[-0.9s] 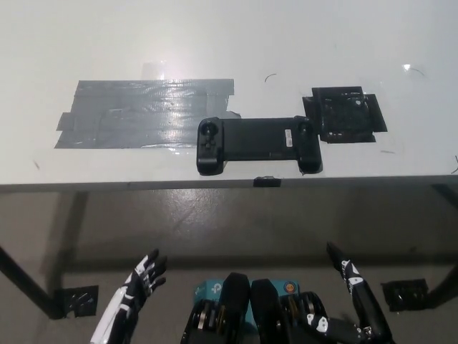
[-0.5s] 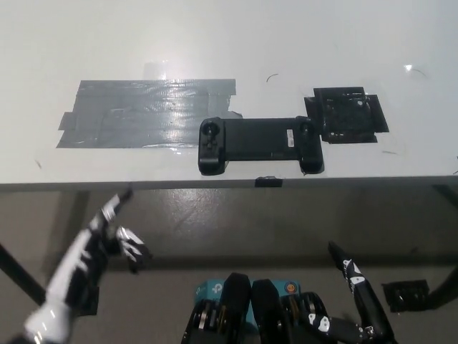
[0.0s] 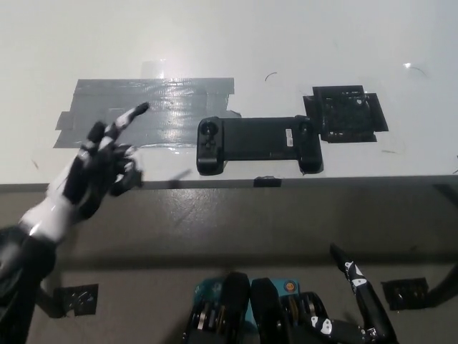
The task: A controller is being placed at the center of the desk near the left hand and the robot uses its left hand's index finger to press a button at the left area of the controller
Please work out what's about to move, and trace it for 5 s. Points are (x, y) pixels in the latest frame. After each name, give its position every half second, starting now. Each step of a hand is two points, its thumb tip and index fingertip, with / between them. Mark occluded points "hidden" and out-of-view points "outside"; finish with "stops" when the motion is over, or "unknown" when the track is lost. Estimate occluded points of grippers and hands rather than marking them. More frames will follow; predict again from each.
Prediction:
left hand: (100, 123)/(147, 105) (200, 108)/(219, 128) (205, 124)/(222, 149) (186, 116)/(205, 142) (180, 113)/(199, 140) (185, 117)/(201, 143) (189, 117)/(205, 144) (190, 112)/(205, 138) (199, 113)/(213, 140) (200, 114)/(214, 141) (196, 108)/(209, 134)
right hand: (301, 319)/(331, 246) (301, 317)/(332, 244) (300, 313)/(332, 240) (300, 311)/(331, 236) (299, 309)/(331, 235) (299, 308)/(331, 233) (299, 308)/(330, 233) (298, 308)/(330, 232) (300, 306)/(330, 230) stops

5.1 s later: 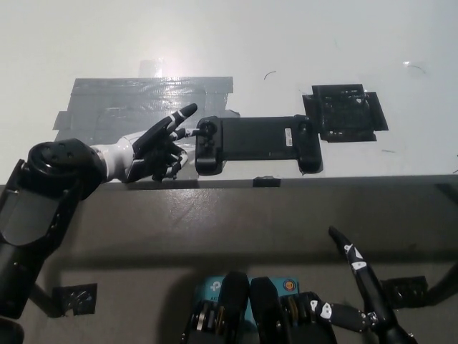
left hand: (195, 106)/(208, 133) (195, 106)/(208, 132) (197, 108)/(209, 134) (200, 112)/(212, 138) (198, 113)/(212, 140) (193, 120)/(211, 140) (189, 125)/(209, 142) (185, 131)/(208, 150) (166, 104)/(213, 116) (155, 203)/(204, 207) (147, 259)/(186, 254)
right hand: (299, 303)/(330, 228) (298, 296)/(328, 221) (298, 295)/(328, 220) (298, 295)/(328, 220) (298, 293)/(328, 219) (298, 293)/(328, 218) (298, 293)/(328, 218) (298, 292)/(328, 218) (298, 292)/(328, 218) (293, 297)/(322, 222) (292, 304)/(320, 228)

